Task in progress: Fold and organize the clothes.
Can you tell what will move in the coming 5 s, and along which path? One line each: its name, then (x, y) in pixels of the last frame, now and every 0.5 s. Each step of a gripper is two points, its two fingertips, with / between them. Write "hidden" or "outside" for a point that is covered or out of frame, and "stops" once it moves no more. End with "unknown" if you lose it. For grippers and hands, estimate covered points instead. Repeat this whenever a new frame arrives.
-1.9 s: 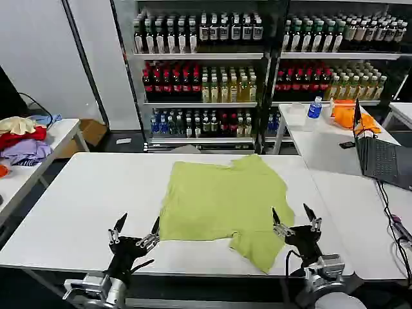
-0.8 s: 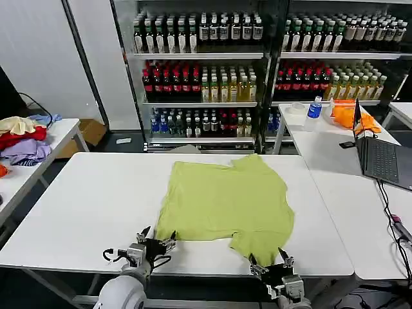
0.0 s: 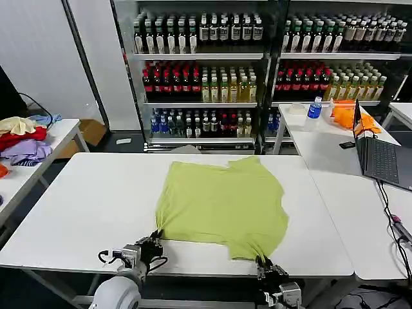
lime green T-shirt: (223, 207) (220, 212) (220, 209) (219, 204) (219, 201) (219, 200) (218, 200) (218, 201) (219, 203) (219, 208) (220, 222)
robot's left gripper: (159, 231)/(163, 232) (153, 234)/(154, 234) (150, 230)/(152, 230) (154, 223)/(155, 224) (159, 214)/(160, 214) (152, 209)/(172, 213) (146, 208)/(167, 211) (154, 216)/(160, 217) (159, 223)/(159, 223) (158, 228)/(159, 228) (160, 247)/(160, 247)
robot's right gripper: (261, 258)/(261, 258) (268, 252)/(268, 252) (276, 236)/(276, 236) (269, 218)/(269, 218) (262, 203)/(262, 203) (251, 207)/(271, 200) (263, 212)/(284, 207) (269, 224)/(286, 222) (277, 231)/(277, 231) (279, 237)/(279, 237) (287, 249)/(287, 249)

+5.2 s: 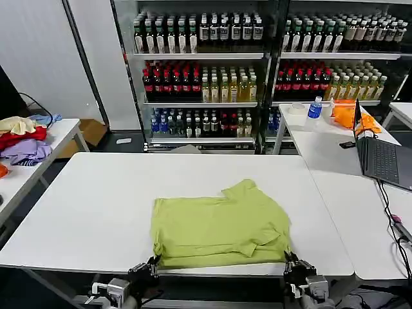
lime green T-shirt: (221, 228) (221, 229) (221, 229) (221, 229) (219, 227) (213, 224) (211, 223) (213, 224) (215, 228) (217, 232) (218, 236)
robot's left gripper: (148, 251)/(171, 255) (139, 245)/(164, 250) (134, 226)/(156, 230) (142, 209)/(162, 212) (154, 200)/(161, 201) (158, 200)/(158, 200) (158, 200)/(159, 200) (157, 197)/(157, 197) (155, 205)/(155, 206) (155, 219)/(155, 219) (144, 225)/(165, 230)
robot's right gripper: (276, 253)/(299, 249) (281, 239)/(306, 234) (267, 212)/(289, 208) (252, 189)/(272, 186) (242, 182)/(260, 180) (247, 186)/(247, 186) (249, 186)/(249, 186) (256, 180)/(256, 180) (267, 191)/(267, 191) (276, 213)/(276, 213) (264, 222)/(285, 219)

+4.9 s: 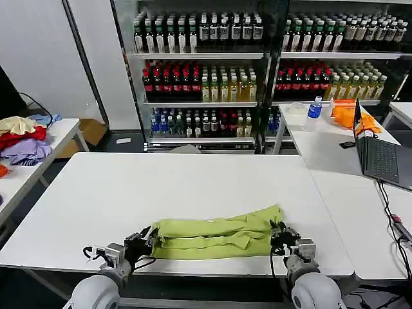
lime green T-shirt: (218, 236) (218, 236) (219, 236) (213, 236) (197, 234) (158, 227) (172, 224) (182, 227) (184, 230) stops
robot's left gripper: (145, 225)/(165, 230) (141, 227)/(163, 230) (161, 231)/(162, 231) (163, 233)/(164, 233) (141, 223)/(141, 223) (97, 204)/(97, 204) (134, 193)/(134, 193) (171, 200)/(171, 200) (188, 209)/(202, 202) (184, 207)/(199, 201) (156, 217)/(172, 213)
robot's right gripper: (263, 221)/(285, 219) (270, 221)/(294, 219) (274, 226)/(298, 224) (275, 225)/(300, 224) (279, 221)/(304, 220) (282, 220)/(307, 219) (280, 223)/(305, 221) (279, 223)/(303, 221) stops

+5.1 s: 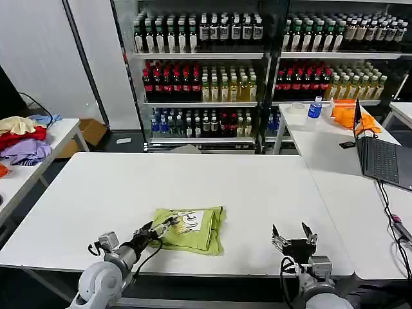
lime green T-shirt: (184, 230) (184, 230) (188, 230) (193, 230) (181, 226) (145, 215) (123, 211) (104, 208) (127, 210) (150, 211) (169, 212)
robot's left gripper: (155, 220)/(172, 216) (153, 220)/(168, 215) (158, 229)/(173, 223) (170, 224)/(170, 224) (168, 221)/(169, 221) (142, 205)/(142, 204) (64, 164)/(65, 164) (108, 188)/(109, 188) (157, 200)/(158, 200) (186, 202)/(206, 203) (187, 194)/(206, 193)
robot's right gripper: (275, 224)/(300, 222) (276, 225)/(300, 223) (277, 225)/(301, 222) (278, 225)/(302, 223) (278, 226)/(302, 223) (280, 221)/(305, 219) (278, 216)/(303, 215) (282, 219)/(308, 218) (287, 224)/(313, 223) (285, 226)/(311, 224) (267, 220)/(292, 219)

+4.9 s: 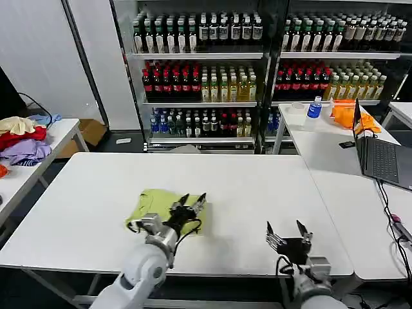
robot's left gripper: (194, 195)/(213, 194) (138, 200)/(158, 196) (110, 207)/(132, 202) (106, 209)/(128, 204) (107, 211)/(128, 205) (107, 211)/(128, 205) (109, 211)/(130, 205) stops
robot's right gripper: (274, 223)/(299, 221) (227, 208)/(248, 209) (201, 196)/(211, 198) (206, 196)/(206, 196) (206, 196)/(206, 196) (209, 186)/(209, 186) (192, 188)/(210, 189) (194, 193)/(212, 195) (205, 198)/(205, 198) (207, 200)/(207, 200) (209, 194)/(209, 194)

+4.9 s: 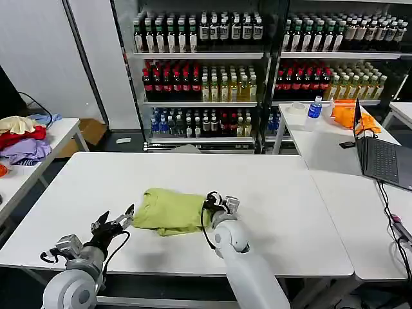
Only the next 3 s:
lime green T-shirt: (173, 212) (188, 205) (202, 198) (211, 194) stops
robot's left gripper: (111, 210)/(131, 204) (112, 210)/(133, 204) (116, 208)/(137, 203) (119, 206)/(140, 200) (122, 201)/(143, 197) (127, 199)/(149, 198) (129, 201)/(152, 200)
robot's right gripper: (209, 196)/(209, 196) (209, 185)/(209, 185) (231, 174)/(236, 174) (237, 167)/(255, 163) (252, 179)/(273, 175) (270, 203)/(294, 200) (274, 210)/(298, 207)

